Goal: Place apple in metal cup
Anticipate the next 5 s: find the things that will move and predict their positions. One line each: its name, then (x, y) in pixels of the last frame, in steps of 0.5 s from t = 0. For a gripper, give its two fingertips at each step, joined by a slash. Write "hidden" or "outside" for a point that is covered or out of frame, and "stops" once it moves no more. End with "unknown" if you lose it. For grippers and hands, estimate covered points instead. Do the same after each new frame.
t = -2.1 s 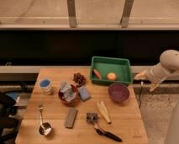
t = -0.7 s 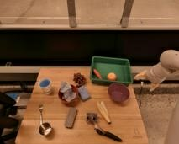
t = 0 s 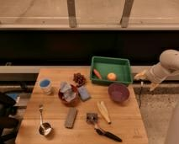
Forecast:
red-yellow apple: (112, 77) (112, 77) (112, 77) (112, 77) (112, 77) (112, 77) hidden hidden (112, 74) (111, 72) (105, 73)
robot's right gripper: (138, 78)/(153, 89) (127, 73)/(144, 82) (116, 70)/(132, 75) (111, 69)/(127, 73) (108, 69)/(123, 72) (103, 71)/(118, 73) (106, 74)/(120, 75) (109, 78)/(118, 79) (114, 75)/(115, 76) (112, 70)/(113, 70) (103, 73)/(105, 73)

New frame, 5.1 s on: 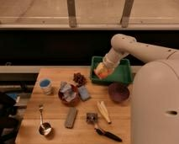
red-yellow apple: (103, 74) (103, 74) (94, 80) (81, 91) (75, 95) (69, 100) (57, 111) (52, 116) (51, 118) (48, 123) (46, 126)
robot's right gripper: (103, 73)/(104, 73) (103, 73)/(104, 73) (95, 79)/(96, 79) (79, 92)/(80, 91) (75, 94)/(76, 93) (70, 98)/(71, 97) (55, 113)/(56, 112) (52, 116)/(53, 115) (51, 118)/(52, 117) (48, 123)/(49, 122) (42, 128)/(50, 122)

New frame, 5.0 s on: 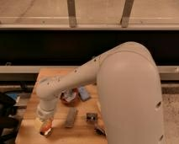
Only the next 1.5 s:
robot's right gripper: (42, 128)/(50, 122) (39, 132)/(49, 122) (35, 135)/(52, 119) (36, 134)/(53, 118)

